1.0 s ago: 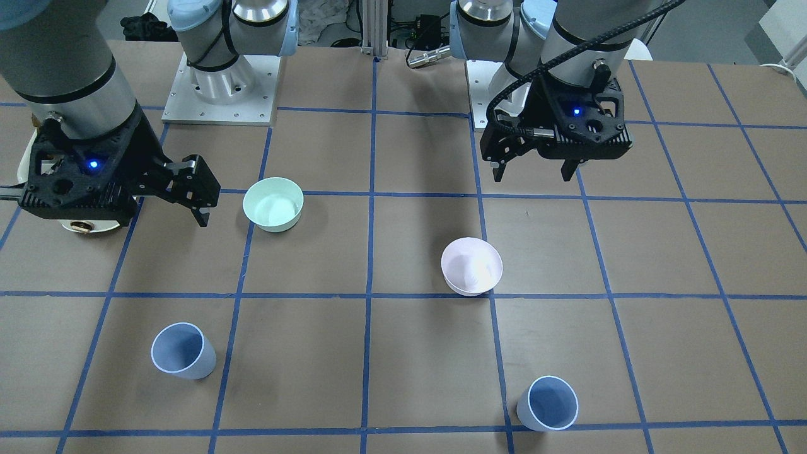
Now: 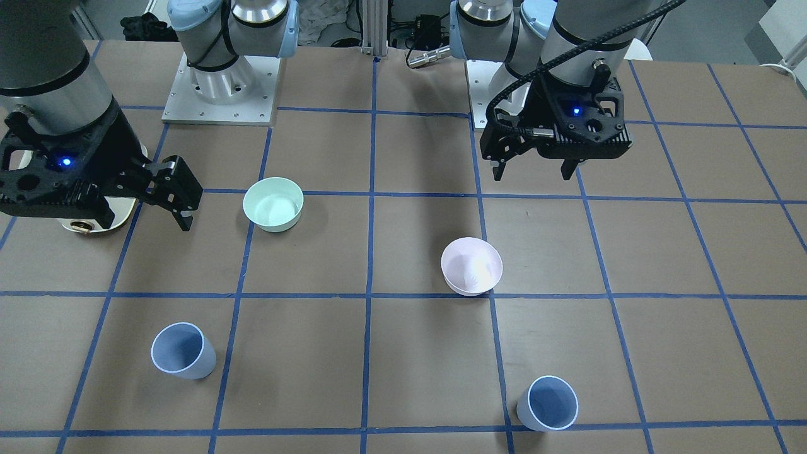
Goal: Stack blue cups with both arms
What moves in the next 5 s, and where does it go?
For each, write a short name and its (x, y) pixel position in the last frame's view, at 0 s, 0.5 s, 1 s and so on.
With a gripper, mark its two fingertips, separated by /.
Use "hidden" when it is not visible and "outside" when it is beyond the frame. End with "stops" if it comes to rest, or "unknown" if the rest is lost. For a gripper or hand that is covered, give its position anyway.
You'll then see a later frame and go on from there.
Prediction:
blue cup: (547, 404) (547, 404) (547, 404) (547, 404) (547, 404) (520, 399) (481, 386) (406, 345) (363, 323) stops
robot's left gripper: (558, 182)/(496, 182) (558, 187)/(497, 188) (555, 267)/(494, 269) (557, 367)/(500, 371) (549, 398)/(504, 402) (518, 403)/(514, 403) (417, 366)/(414, 366) (351, 330)/(348, 331) (360, 317)/(336, 318) (420, 237)/(364, 234) (476, 173)/(419, 170)
robot's right gripper: (185, 224)/(109, 219) (185, 221)/(109, 216) (184, 216)/(107, 211) (183, 216)/(107, 211) (183, 216)/(106, 211) (184, 216)/(107, 211) (184, 216)/(107, 211) (184, 215)/(107, 210) (184, 215)/(107, 210) (183, 216)/(106, 211) (164, 245)/(87, 239)

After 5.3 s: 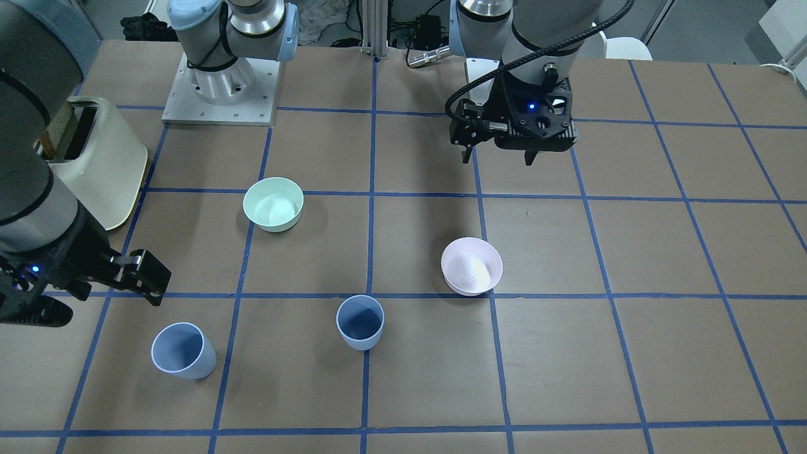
blue cup: (183, 351) (183, 351) (183, 351) (185, 349) (205, 337) (224, 325) (279, 309) (343, 293) (360, 296) (360, 301) (359, 306)
robot's left gripper: (518, 167)/(461, 166) (545, 166)/(488, 163) stops
robot's right gripper: (154, 292)/(83, 285) (168, 334)/(106, 327) (168, 338)/(111, 330) (170, 338)/(123, 331) (158, 337)/(150, 336) (184, 317)/(181, 317) (285, 287)/(283, 286) (328, 274)/(326, 273) (332, 281)/(330, 281) (334, 286)/(330, 286) (328, 295)/(281, 288)

